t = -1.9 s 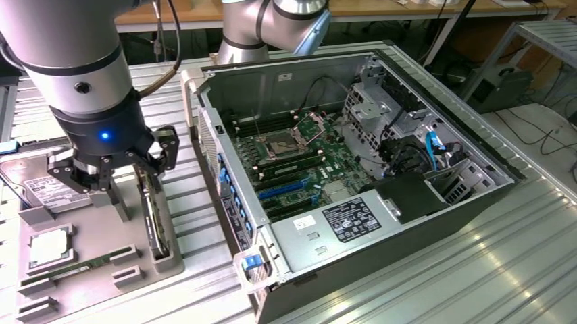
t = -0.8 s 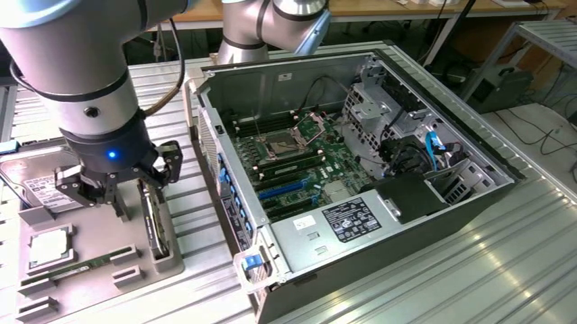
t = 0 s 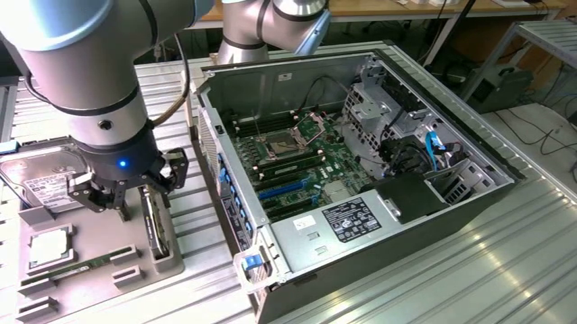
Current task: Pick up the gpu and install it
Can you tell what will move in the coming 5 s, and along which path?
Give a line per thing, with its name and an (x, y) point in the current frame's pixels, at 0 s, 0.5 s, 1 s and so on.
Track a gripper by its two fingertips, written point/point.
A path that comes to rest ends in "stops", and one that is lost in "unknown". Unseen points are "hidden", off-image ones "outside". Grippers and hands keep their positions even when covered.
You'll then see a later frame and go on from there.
gripper: (166, 204)/(131, 215) (167, 208)/(132, 219) (168, 211)/(134, 222) (169, 212)/(135, 223) (169, 212)/(135, 223) (168, 209)/(134, 220) (168, 209)/(134, 220) (165, 211)/(138, 220) (159, 213)/(145, 218) stops

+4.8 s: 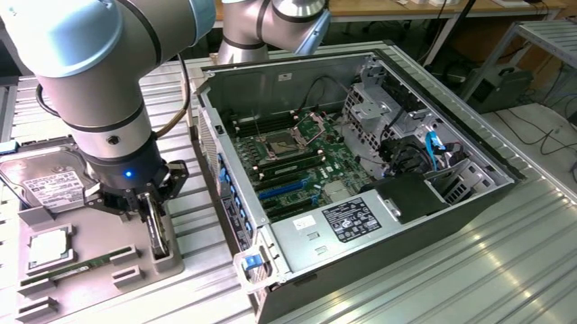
graphics card: (152, 215) (152, 215) (152, 214) (150, 212) (149, 210) (147, 208) (146, 207) (145, 206) stops
gripper: (159, 213)/(145, 218) (159, 213)/(145, 218) (157, 211)/(144, 216) (156, 209)/(142, 213) (154, 207)/(140, 211) (153, 205)/(138, 210) (151, 204)/(136, 208) (149, 202)/(134, 206) stops

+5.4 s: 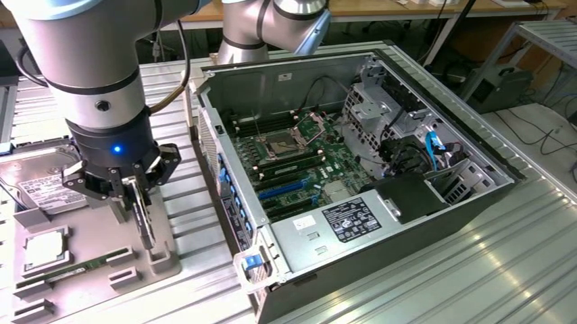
graphics card: (141, 205) (144, 204) (146, 203) (146, 203) (144, 198) (142, 194) (140, 189) (140, 187) stops
gripper: (146, 201)/(131, 205) (150, 200)/(136, 204) (153, 199)/(139, 203) (153, 199)/(139, 203) (153, 198)/(139, 202) (151, 191)/(136, 195) (149, 186)/(133, 190) (148, 183)/(132, 187) stops

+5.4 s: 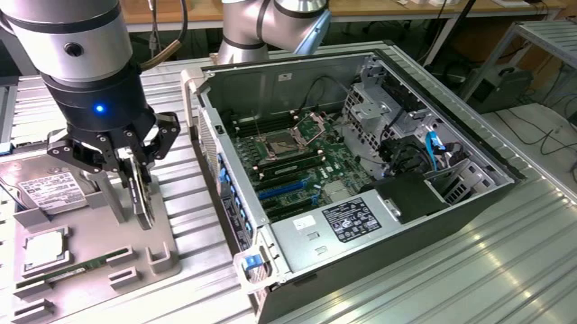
graphics card: (138, 182) (137, 180) (137, 178) (136, 176) (136, 175) (135, 174) (135, 173) (134, 171) (134, 169) stops
gripper: (146, 178)/(130, 182) (145, 176)/(129, 180) (145, 174)/(128, 178) (144, 173)/(128, 177) (144, 171)/(127, 175) (143, 170)/(127, 174) (143, 169)/(126, 172) (142, 167)/(125, 171) (141, 166)/(125, 169) stops

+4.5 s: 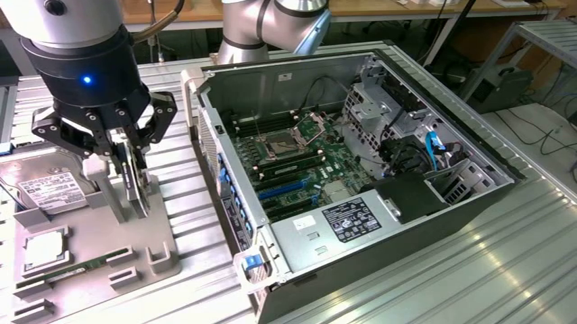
graphics card: (133, 167) (132, 166) (131, 164) (131, 162) (130, 161) (129, 159) (128, 156) (127, 152) (125, 149) (124, 147) (122, 144)
gripper: (141, 164)/(124, 168) (140, 162)/(123, 166) (139, 160)/(122, 164) (139, 159)/(121, 163) (138, 157)/(120, 161) (137, 156)/(119, 159) (136, 154)/(118, 157) (135, 150)/(117, 154) (134, 147)/(116, 151) (133, 145)/(114, 148) (132, 142)/(113, 145)

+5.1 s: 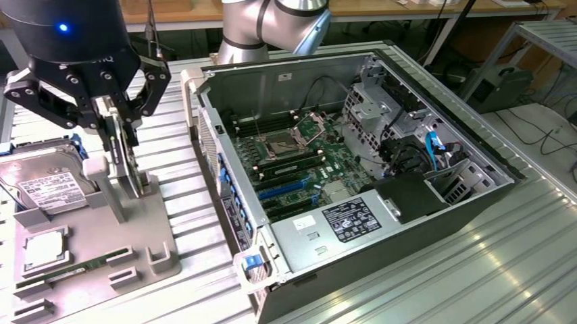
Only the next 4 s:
graphics card: (122, 144) (118, 138) (115, 132) (112, 126) (109, 120) (107, 117) (129, 113) (150, 109) (179, 105)
gripper: (132, 141)/(113, 145) (131, 140)/(112, 143) (130, 137)/(110, 141) (126, 126)/(105, 130) (121, 113)/(99, 116) (121, 111)/(99, 115) (141, 109)/(120, 112) (164, 105)/(144, 108) (187, 102)/(168, 105)

